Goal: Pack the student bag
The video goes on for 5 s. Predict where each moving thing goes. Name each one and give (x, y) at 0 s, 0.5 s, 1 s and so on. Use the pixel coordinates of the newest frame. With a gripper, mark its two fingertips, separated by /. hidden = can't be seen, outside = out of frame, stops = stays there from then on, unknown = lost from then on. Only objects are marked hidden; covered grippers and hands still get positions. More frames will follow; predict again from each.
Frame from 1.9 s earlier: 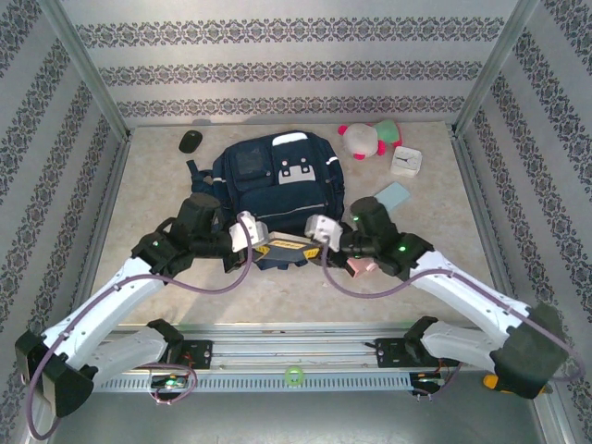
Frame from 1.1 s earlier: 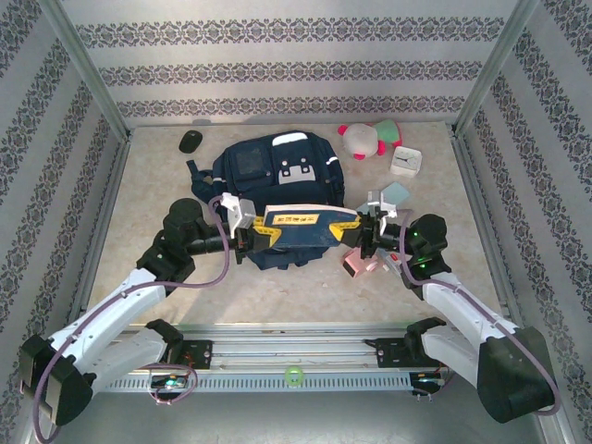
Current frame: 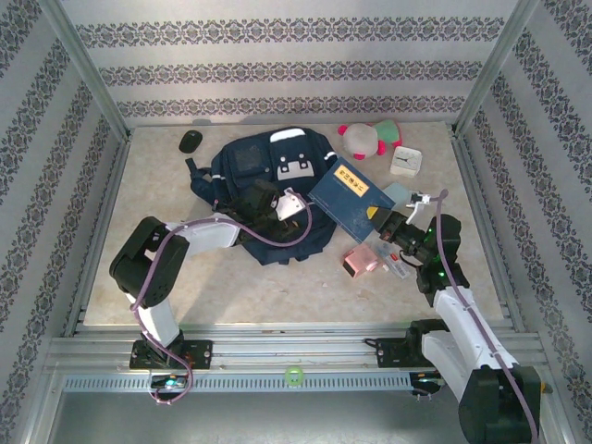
navy backpack: (274, 192) (260, 202) (246, 213) stops
blue book with yellow label: (352, 199) (347, 204) (364, 183) (333, 213) (287, 221) (266, 203) hidden hidden hidden hidden hidden
robot's left gripper: (283, 204)/(293, 222) (276, 212)/(276, 213) (260, 201)/(260, 201) (243, 183)/(244, 183) (244, 176)/(245, 176) (245, 176)/(246, 176) (245, 174)/(246, 174) (243, 173)/(243, 173) (251, 192)/(252, 193) (279, 236)/(280, 236) (227, 182)/(249, 186)
robot's right gripper: (369, 210)/(369, 210) (365, 212)/(366, 213) (380, 193)/(380, 194) (348, 218)/(349, 218) (302, 229)/(302, 230) (272, 205)/(272, 206) (254, 197)/(258, 202) (268, 212)/(275, 220) (319, 182)/(325, 190) (325, 199)/(336, 203) (285, 233)/(296, 217)

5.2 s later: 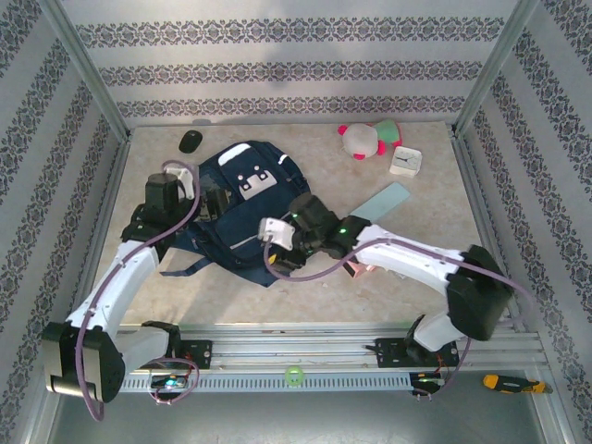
navy backpack: (242, 210) (242, 210) (245, 203) (255, 190) (262, 182) (263, 182) (261, 182) (246, 183) (228, 187) (229, 191) (229, 192)
robot's left gripper: (201, 197)/(224, 195) (190, 224)/(212, 217) (192, 231)/(211, 223) (204, 235)/(218, 232) (211, 232)/(226, 233) (217, 219)/(228, 222) (227, 218)/(227, 218) (239, 222)/(239, 222) (241, 232)/(241, 232) (242, 252)/(242, 252) (261, 257)/(264, 257)
robot's right gripper: (271, 259)/(275, 240) (268, 276)/(267, 260) (274, 252)/(274, 252) (288, 213)/(288, 213) (294, 196)/(294, 196) (295, 199)/(295, 199) (294, 199)/(294, 199) (275, 203)/(275, 203) (263, 222)/(268, 211) (280, 222)/(290, 220) (281, 223)/(288, 222)

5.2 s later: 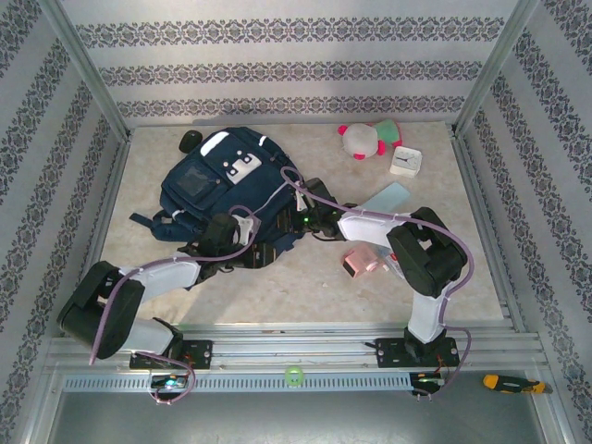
navy backpack: (229, 192) (230, 193) (231, 193) (231, 193) (231, 193) (231, 193) (231, 193) (227, 195) (221, 201) (220, 207) (220, 207)
robot's left gripper: (266, 254)/(275, 255) (240, 221)/(258, 239) (223, 221)/(239, 238) (228, 234)/(246, 230) (244, 242)/(258, 236) (229, 223)/(248, 235) (225, 235)/(229, 260) (231, 240)/(231, 240) (251, 253)/(251, 254) stops
robot's right gripper: (281, 222)/(289, 222) (285, 209)/(294, 207) (282, 229)/(291, 226) (279, 238)/(287, 237) (278, 236)/(286, 236) (291, 229)/(300, 230) (282, 237)/(291, 235) (289, 229)/(298, 230) (297, 207)/(307, 208) (277, 242)/(288, 236) (270, 245)/(280, 239)

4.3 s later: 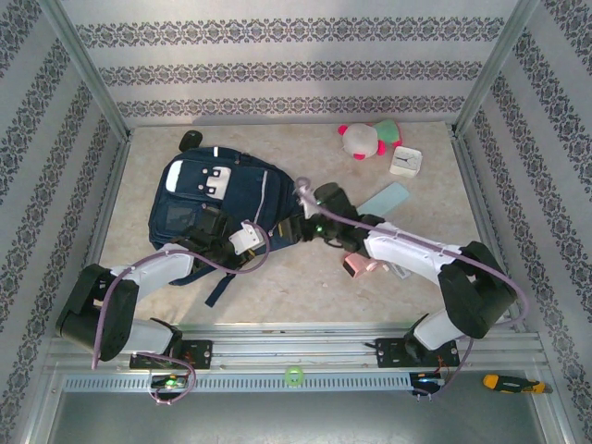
robot's left gripper: (252, 254)/(253, 255) (252, 254)/(253, 255) (253, 254)/(253, 254) (253, 254)/(254, 254) (254, 252)/(255, 253) (255, 252)/(255, 253) (255, 254)/(256, 254) (255, 253)/(256, 254) (255, 254)/(255, 254) (246, 245)/(254, 261) (201, 233)/(221, 231)
robot's right gripper: (282, 226)/(293, 222) (273, 246)/(283, 240) (275, 240)/(282, 236) (276, 238)/(277, 237) (284, 233)/(284, 233) (293, 231)/(303, 227) (278, 247)/(283, 235) (279, 233)/(281, 228) (292, 224)/(292, 224) (302, 226)/(302, 226) (292, 239)/(292, 239)

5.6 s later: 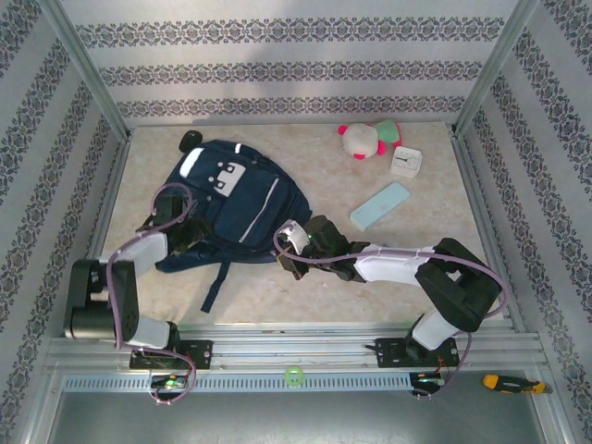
robot's left gripper: (187, 242)/(205, 229) (205, 211)/(224, 218) (252, 243)/(256, 266) (260, 252)/(260, 254) (261, 252)/(261, 253) (261, 252)/(261, 252) (246, 250)/(247, 251) (242, 240)/(250, 259) (281, 237)/(284, 244) (255, 246)/(255, 246) (249, 244)/(256, 264)
robot's right gripper: (279, 259)/(279, 259) (277, 260)/(277, 260) (278, 260)/(278, 260) (278, 259)/(278, 259) (275, 256)/(277, 254) (277, 253)/(277, 253) (301, 244)/(301, 244) (296, 251)/(296, 251) (295, 250)/(295, 250) (294, 240)/(294, 240) (286, 252)/(286, 252)

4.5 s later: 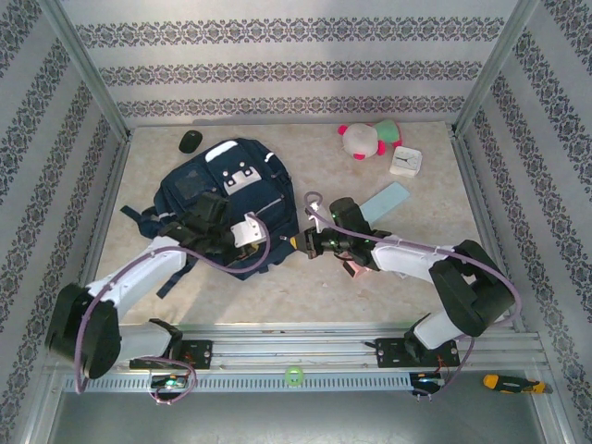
navy backpack: (226, 206) (222, 210) (221, 211) (222, 212) (221, 216) (221, 219) (221, 219) (221, 224) (217, 229) stops
robot's left gripper: (256, 246)/(256, 246) (248, 245)/(256, 264) (256, 250)/(260, 258) (263, 257)/(263, 258) (259, 254)/(259, 255) (240, 249)/(249, 267) (270, 233)/(280, 251) (267, 251)/(267, 251) (257, 259)/(257, 259) (250, 245)/(257, 264) (233, 227)/(245, 255)
robot's right gripper: (294, 240)/(294, 240) (286, 252)/(286, 252) (285, 254)/(285, 254) (279, 261)/(282, 259) (288, 252)/(288, 252) (294, 249)/(294, 249) (292, 250)/(292, 250) (294, 242)/(294, 242) (296, 223)/(296, 223) (299, 210)/(306, 210) (308, 206)/(319, 201)

